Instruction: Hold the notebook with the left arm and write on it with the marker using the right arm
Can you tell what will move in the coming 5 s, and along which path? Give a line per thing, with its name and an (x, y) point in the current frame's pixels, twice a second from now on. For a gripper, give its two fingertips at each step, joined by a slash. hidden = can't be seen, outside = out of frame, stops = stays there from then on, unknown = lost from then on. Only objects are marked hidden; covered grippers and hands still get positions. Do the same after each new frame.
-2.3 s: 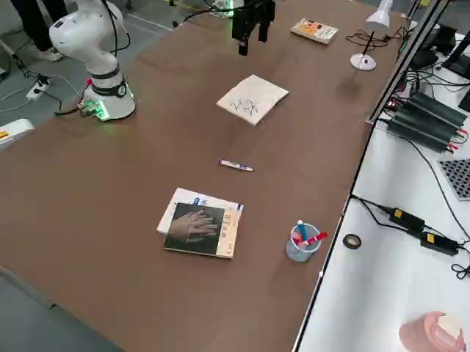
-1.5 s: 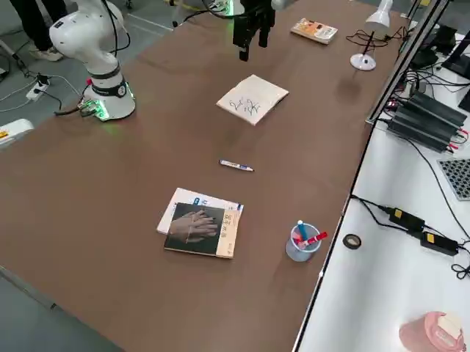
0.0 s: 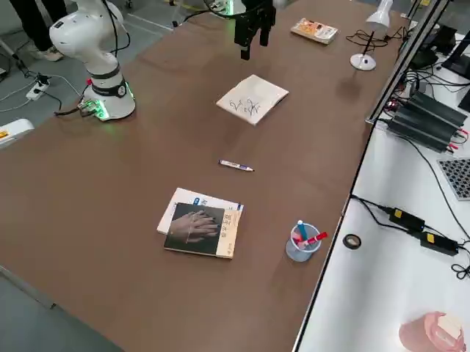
robot's left gripper: outside outside outside outside (278, 19)/(285, 12) (276, 32)/(281, 24) (276, 42)/(281, 34) (273, 59)/(278, 52) (273, 68)/(278, 60) (273, 70)/(279, 63) (274, 76)/(280, 68)

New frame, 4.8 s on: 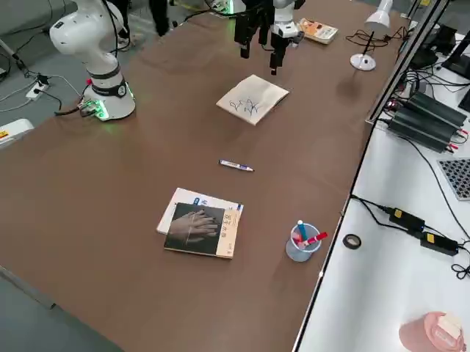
robot's left gripper: (274, 74)/(279, 65) (274, 80)/(280, 71) (274, 83)/(280, 75) (275, 86)/(280, 77) (276, 88)/(281, 79) stops
robot's right gripper: (245, 56)/(262, 44) (245, 56)/(262, 44) (245, 56)/(262, 44) (245, 56)/(262, 44) (245, 56)/(262, 44) (245, 56)/(262, 44) (245, 56)/(262, 44) (245, 56)/(262, 44) (245, 56)/(262, 44) (245, 59)/(260, 45) (250, 82)/(257, 66)

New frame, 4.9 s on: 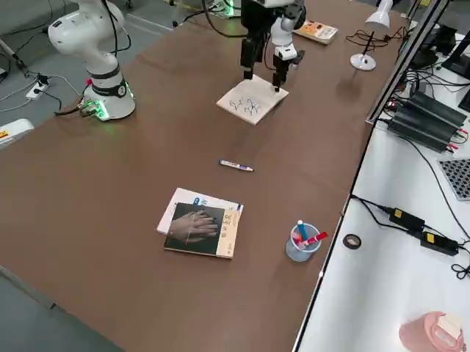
robot's right gripper: (248, 76)/(258, 60) (256, 104)/(259, 86) (263, 131)/(260, 112) (253, 146)/(247, 128) (246, 156)/(239, 139) (242, 167)/(236, 150) (237, 171)/(234, 152) (232, 171)/(231, 152) (230, 172)/(230, 154) stops

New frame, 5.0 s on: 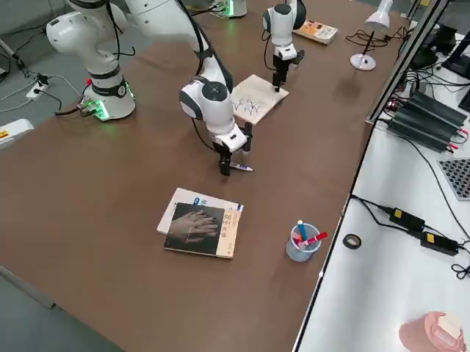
white and blue marker: (236, 166) (236, 166) (236, 166) (236, 166) (236, 167) (236, 169) (237, 166) (249, 140) (260, 114) (255, 106) (250, 98)
robot's right gripper: (228, 174)/(230, 155) (231, 170)/(232, 152) (228, 174)/(230, 156) (229, 175)/(230, 157) (230, 174)/(231, 161) (230, 173)/(231, 169) (230, 171)/(231, 168) (237, 151)/(239, 148) (254, 112)/(257, 110) (255, 90)/(258, 87) (258, 76)/(261, 74)

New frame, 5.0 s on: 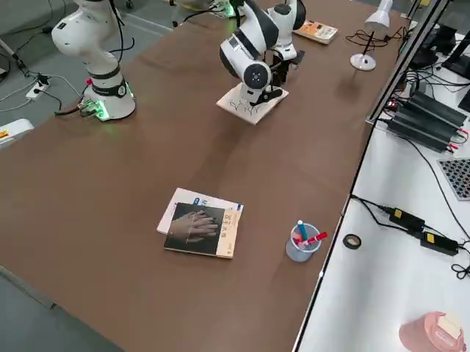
robot's right gripper: (258, 76)/(261, 74) (257, 74)/(260, 72) (255, 75)/(258, 74) (253, 78)/(257, 77) (253, 82)/(257, 81) (252, 85)/(255, 84) stops

